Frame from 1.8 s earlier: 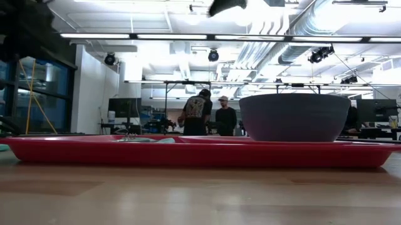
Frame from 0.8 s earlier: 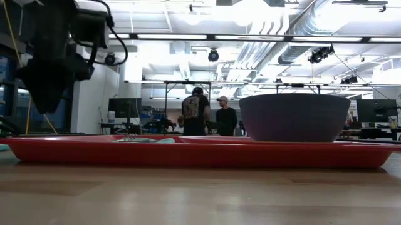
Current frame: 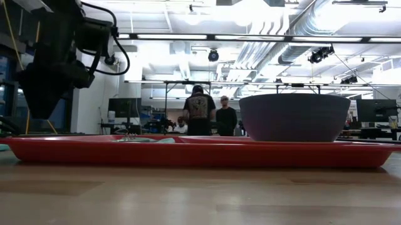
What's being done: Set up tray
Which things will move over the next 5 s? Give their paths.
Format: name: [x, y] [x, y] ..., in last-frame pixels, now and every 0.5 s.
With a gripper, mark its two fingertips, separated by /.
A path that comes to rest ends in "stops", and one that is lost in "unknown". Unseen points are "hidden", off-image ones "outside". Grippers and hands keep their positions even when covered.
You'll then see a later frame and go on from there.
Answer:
spoon with teal handle: [30, 147] [30, 147] [30, 147] [30, 147] [30, 147] [30, 147] [30, 147] [30, 147] [72, 114] [118, 93] [129, 86]
robot's left gripper: [31, 119]/[41, 119] [25, 120]/[33, 119] [0, 127]/[15, 128] outside/[7, 144] outside/[8, 146] outside/[4, 157] outside/[0, 157] [5, 149]/[10, 150] [72, 116]/[76, 114] [117, 96]/[120, 93] [135, 76]/[138, 71]

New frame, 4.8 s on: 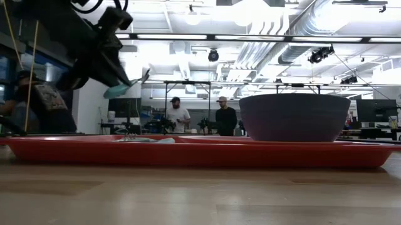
spoon with teal handle: [127, 86] [132, 86] [138, 85] [144, 84] [139, 108] [142, 120] [137, 124] [135, 126] [133, 128] [135, 127] [138, 132]
robot's left gripper: [124, 88]/[128, 84] [132, 37]/[135, 33] [114, 37]/[119, 36] [141, 85]/[146, 84] [144, 106]/[149, 105] [137, 120]/[143, 120] [132, 128]/[138, 128] [126, 130]/[132, 130] [128, 130]/[134, 131] [129, 130]/[135, 130] [131, 139]/[137, 140]

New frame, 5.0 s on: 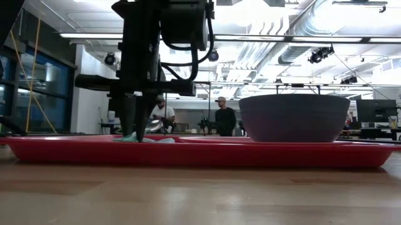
spoon with teal handle: [138, 132] [132, 133] [135, 132] [129, 132] [129, 133] [131, 133] [133, 133] [134, 136] [137, 139] stops
robot's left gripper: [131, 139]/[137, 140] [125, 138]/[131, 138] [129, 135]/[135, 135] [122, 134]/[128, 135] [127, 137]/[133, 137] [124, 136]/[130, 137] [123, 136]/[134, 137] [120, 136]/[137, 137] [129, 103]/[142, 105] [162, 46]/[169, 46] outside

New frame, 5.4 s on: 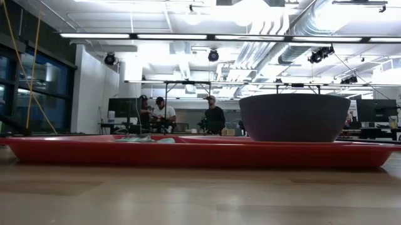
robot's left gripper: outside outside outside [115, 33]/[109, 29] [125, 57]/[122, 55] [114, 44]/[112, 43] [99, 31]/[95, 29] [99, 36]/[94, 34] [99, 48]/[94, 48] [103, 73]/[99, 73] [104, 77]/[100, 78]
robot's right gripper: outside outside outside outside outside outside outside [322, 0]/[322, 0] [310, 59]/[310, 59] [306, 70]/[306, 70] [304, 91]/[304, 91]

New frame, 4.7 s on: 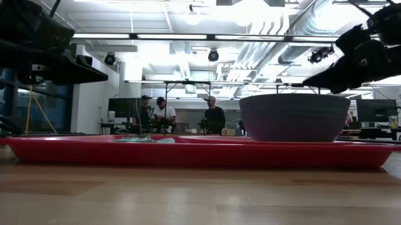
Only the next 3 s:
robot's right gripper: [305, 82]/[305, 82] [304, 91]/[304, 91] stops

